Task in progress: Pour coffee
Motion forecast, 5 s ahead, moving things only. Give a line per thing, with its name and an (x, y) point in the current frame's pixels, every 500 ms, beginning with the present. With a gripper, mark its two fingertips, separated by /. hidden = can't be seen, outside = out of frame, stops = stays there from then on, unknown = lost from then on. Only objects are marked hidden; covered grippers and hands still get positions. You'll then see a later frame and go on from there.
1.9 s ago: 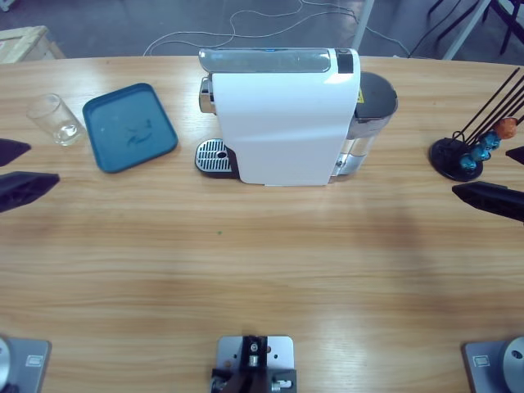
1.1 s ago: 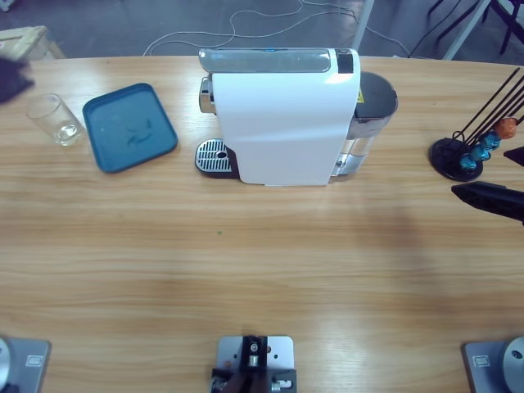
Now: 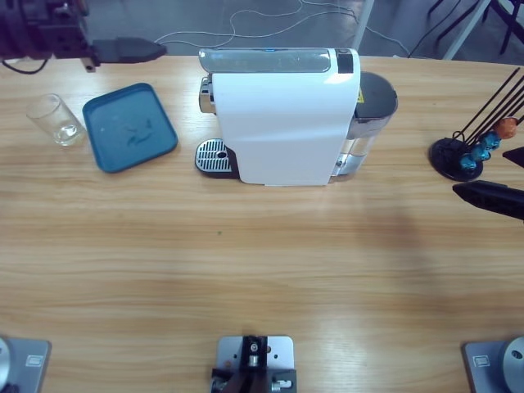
chrome coffee machine lid: (264, 61) (264, 61) (264, 57) (264, 54) (264, 50) (314, 28) (327, 23) stops
left gripper: (166, 50)/(162, 0) (192, 67)/(189, 3) (197, 58)/(196, 11) (202, 50)/(204, 20) (205, 40)/(210, 25) outside (26, 43)/(15, 35) (32, 71)/(13, 62) (40, 105)/(10, 95) (48, 140)/(8, 128) (49, 147)/(7, 134)
right gripper: (452, 188)/(502, 154) (454, 187)/(501, 155) (456, 185)/(498, 156) (459, 184)/(495, 158) (460, 183)/(492, 160) (458, 183)/(491, 160) (477, 176)/(510, 157) (487, 160)/(516, 147) (495, 143)/(516, 135) (502, 125)/(517, 123) (490, 126)/(504, 124)

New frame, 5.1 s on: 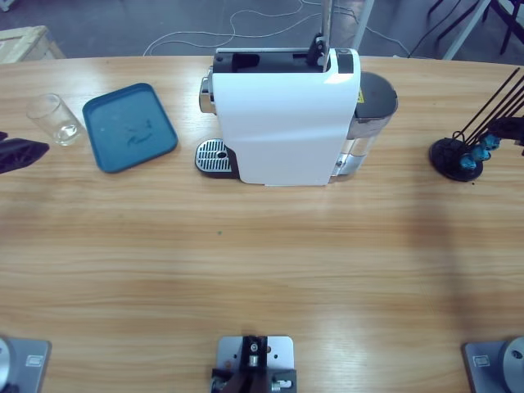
orange coffee capsule: (505, 128) (505, 128) (505, 128) (504, 125) (506, 125) hidden (391, 39) (221, 60) (224, 42) (234, 47) (238, 50)
right gripper: (487, 127)/(501, 124) (488, 132)/(502, 126) (492, 128)/(504, 124) (494, 132)/(508, 115) (496, 133)/(505, 116) outside (403, 58)/(404, 25) (232, 75)/(228, 47) (235, 54)/(232, 35) (244, 57)/(241, 40) (247, 62)/(244, 44)

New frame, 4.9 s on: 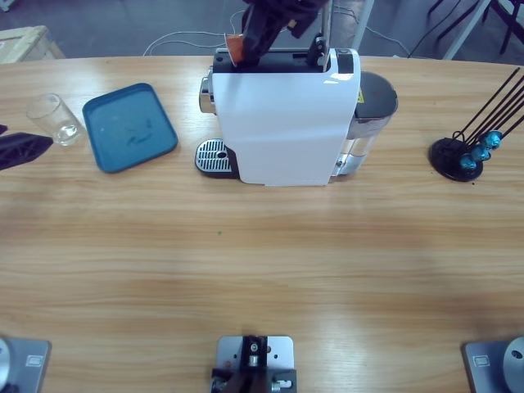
chrome coffee machine lid: (327, 23) (327, 23) (327, 23) (327, 23) (324, 23) (316, 23) (309, 23) (296, 28) (279, 37) (263, 45) (263, 53)
right gripper: (246, 61)/(244, 43) (249, 66)/(246, 47) (248, 80)/(253, 42) outside outside outside outside outside outside (228, 43)/(225, 33) (232, 52)/(230, 43)

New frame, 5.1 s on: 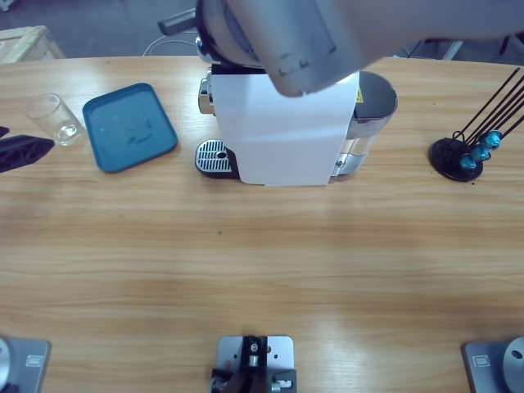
clear drinking glass: (56, 120) (56, 120) (56, 120) (56, 120) (56, 120) (56, 120) (56, 120) (51, 119) (58, 89) stops
left gripper: (55, 142)/(9, 129) (56, 143)/(10, 131) (2, 119)/(0, 111) (28, 75)/(0, 90) (30, 91)/(0, 102) (50, 102)/(27, 102) (66, 111)/(45, 102) (67, 116)/(50, 109) (62, 119)/(50, 116) (59, 111)/(34, 114) (40, 56)/(16, 72)
right gripper: (233, 54)/(231, 45) (237, 64)/(234, 54) outside (510, 201)/(522, 156) (433, 235)/(474, 177) (432, 242)/(471, 185) (431, 243)/(469, 187) (431, 242)/(469, 186) (430, 241)/(468, 184) (427, 243)/(466, 188) (442, 243)/(477, 184)

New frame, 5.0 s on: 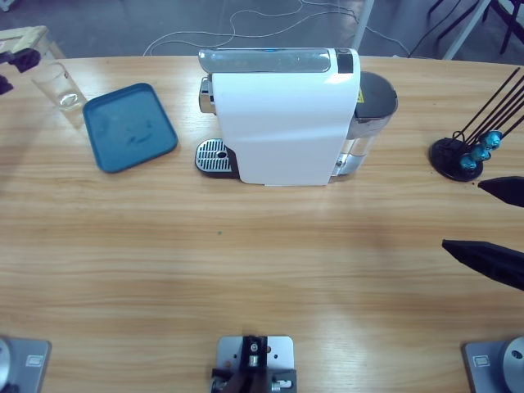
clear drinking glass: (59, 87) (59, 87) (59, 87) (59, 87) (59, 87) (59, 87) (59, 87) (59, 87) (58, 88) (77, 94) (126, 116)
left gripper: (40, 56)/(16, 72) (30, 37)/(4, 51) (49, 54)/(28, 57) (61, 63)/(41, 60) (66, 67)/(47, 62) (71, 70)/(53, 65) (75, 74)/(57, 66) (76, 71)/(59, 66) (72, 71)/(59, 67) (96, 82)/(82, 74) (150, 108)/(135, 96)
right gripper: (442, 243)/(477, 184) (444, 243)/(479, 184) (444, 243)/(479, 184) (444, 242)/(479, 183) (444, 242)/(479, 183) (444, 242)/(479, 183) (442, 243)/(477, 184) (440, 246)/(476, 188) (440, 246)/(476, 188) (445, 249)/(480, 190) (454, 257)/(488, 196)

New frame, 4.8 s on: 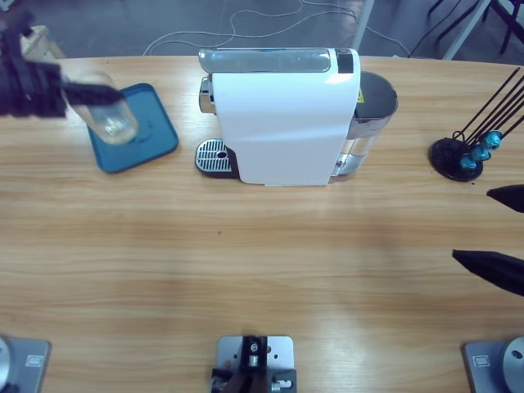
clear drinking glass: (102, 107) (164, 128) (197, 135) (203, 134) stops
left gripper: (124, 97)/(110, 87) (189, 125)/(174, 110) (220, 138)/(205, 119) (224, 147)/(208, 117) (136, 174)/(110, 130) (48, 197)/(13, 143) outside outside outside outside outside
right gripper: (452, 253)/(486, 193) (458, 262)/(490, 199) (460, 267)/(491, 202) (460, 268)/(490, 203) (458, 243)/(492, 180) (435, 138)/(462, 98) (396, 24)/(402, 13) (375, 32)/(381, 22) (355, 41)/(359, 31) (345, 49)/(348, 39) (336, 51)/(339, 41)

